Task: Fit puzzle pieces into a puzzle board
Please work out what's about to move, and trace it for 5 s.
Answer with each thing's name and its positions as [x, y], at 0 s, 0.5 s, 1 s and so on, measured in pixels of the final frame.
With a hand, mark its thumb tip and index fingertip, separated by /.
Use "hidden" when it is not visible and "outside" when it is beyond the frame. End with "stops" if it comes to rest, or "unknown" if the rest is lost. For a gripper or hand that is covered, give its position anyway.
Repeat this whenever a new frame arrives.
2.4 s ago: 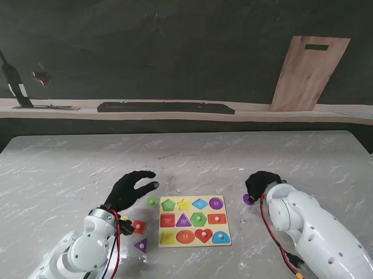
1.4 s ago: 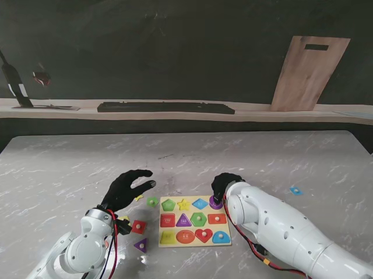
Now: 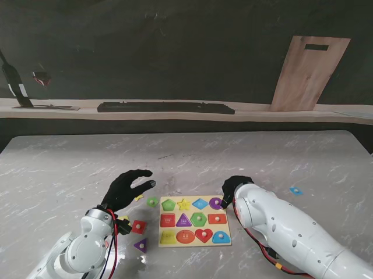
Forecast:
blue diamond piece: [296, 191] hidden hidden [296, 191] [296, 191] [296, 191] [296, 193] [297, 195] [293, 200] [278, 210] [261, 215]
right robot hand: [223, 206]/[224, 196] [250, 195]/[251, 186] [274, 188]/[274, 180] [293, 186]/[292, 179] [294, 188]/[294, 181] [295, 192]/[296, 185] [294, 193]/[296, 187] [293, 194]/[297, 189] [287, 197]/[294, 193] [271, 204]/[278, 201] [253, 208]/[260, 204]

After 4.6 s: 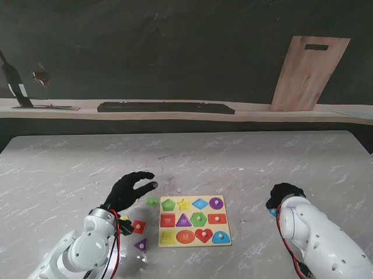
blue diamond piece: [274, 212] [258, 216] [256, 210] [255, 206] [256, 208] [251, 207] [237, 205] [223, 203] [209, 202] [197, 203] [199, 204]
right robot hand: [268, 206]/[274, 202] [249, 209]/[256, 205] [249, 206]/[255, 200] [254, 206]/[255, 197] [256, 209]/[256, 200] [252, 209]/[252, 201] [239, 207]/[238, 200] [226, 204]/[225, 198] [212, 203]/[211, 197] [199, 203]/[197, 197] [201, 204]/[199, 199]

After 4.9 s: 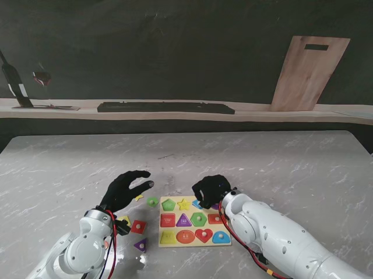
left robot hand: [153, 184]/[149, 174] [153, 184]/[150, 174] [153, 184]/[150, 174] [153, 184]/[150, 174] [153, 184]/[150, 174] [154, 184]/[151, 174] [155, 187]/[152, 176] [155, 194]/[152, 179] [151, 197]/[148, 180] [148, 201]/[151, 187] [150, 204]/[153, 194]
right robot hand: [201, 204]/[199, 199] [202, 204]/[199, 199] [205, 205]/[201, 197] [208, 205]/[204, 196] [207, 206]/[204, 190] [202, 200]/[199, 177] [197, 194]/[197, 167] [206, 200]/[204, 168] [213, 199]/[211, 167] [214, 197]/[212, 167] [213, 196]/[211, 167]

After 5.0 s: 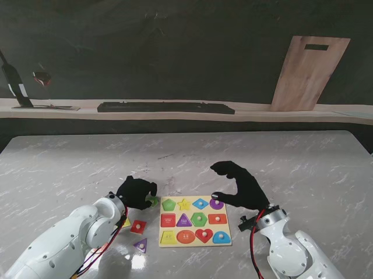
green pentagon piece: [153, 201] [153, 201] [153, 201] [153, 201] [158, 202] [166, 204] stops
left robot hand: [150, 204]/[153, 194] [151, 205]/[154, 198] [152, 203]/[154, 199] [153, 203]/[155, 199] [157, 204]/[159, 199] [163, 205]/[165, 200] [167, 206]/[169, 201] [170, 207]/[171, 201] [171, 208]/[172, 202] [170, 210]/[171, 201] [165, 211]/[169, 198]

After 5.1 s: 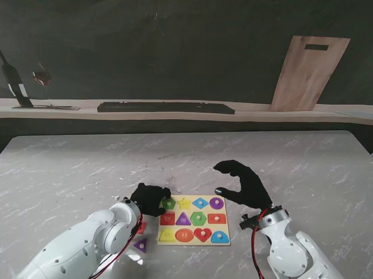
yellow star piece: hidden hidden [138, 195] [138, 195] [138, 195] [138, 195] [138, 195] [144, 197] [162, 198] [181, 200] [187, 203]
left robot hand: [164, 211]/[168, 197] [156, 202]/[157, 188] [139, 195]/[140, 184] [136, 197]/[138, 187] [136, 197]/[138, 189] [136, 198]/[139, 191] [136, 198]/[139, 191] [142, 198]/[144, 193] [160, 199]/[162, 194] [179, 200]/[181, 195] [186, 204]/[188, 199]

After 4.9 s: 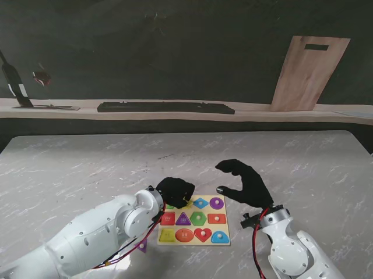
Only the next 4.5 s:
left robot hand: [186, 203]/[188, 199] [186, 205]/[188, 200] [186, 205]/[187, 199] [185, 204]/[186, 199] [186, 206]/[187, 199] [187, 209]/[188, 199] [188, 207]/[189, 194] [187, 203]/[188, 189] [181, 202]/[180, 190] [159, 214]/[158, 203]

